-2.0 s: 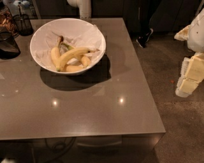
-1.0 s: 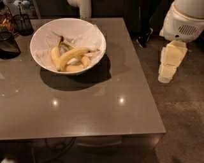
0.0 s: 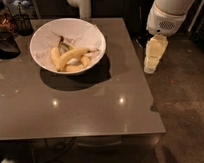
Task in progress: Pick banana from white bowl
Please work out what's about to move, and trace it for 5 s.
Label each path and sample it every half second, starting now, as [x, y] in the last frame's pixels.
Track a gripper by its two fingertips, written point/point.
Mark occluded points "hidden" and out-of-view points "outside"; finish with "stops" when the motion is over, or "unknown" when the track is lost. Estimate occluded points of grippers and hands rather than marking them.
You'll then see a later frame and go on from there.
robot gripper: [149, 72]/[149, 31] [136, 66]/[136, 27] [128, 62]/[127, 25] [122, 58]/[121, 22] [116, 55]/[114, 20] [106, 53]/[104, 20] [98, 52]/[96, 21] [91, 52]/[88, 22] [85, 54]/[82, 25] [80, 57]/[78, 29] [78, 60]/[75, 32]

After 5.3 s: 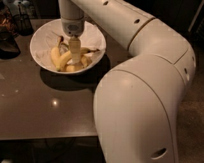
yellow banana: [74, 55] [74, 55] [74, 55] [73, 56] [73, 57] [71, 53] [71, 51] [71, 50] [70, 49] [69, 54] [66, 60]
robot gripper: [76, 63]/[73, 34] [76, 64]/[73, 36] [77, 63]/[74, 41] [76, 58]/[75, 49] [76, 59]/[75, 51] [77, 54]/[77, 46] [78, 52]/[78, 43] [78, 51]/[79, 42] [78, 50]/[79, 41] [78, 57]/[79, 46] [76, 64]/[78, 53]

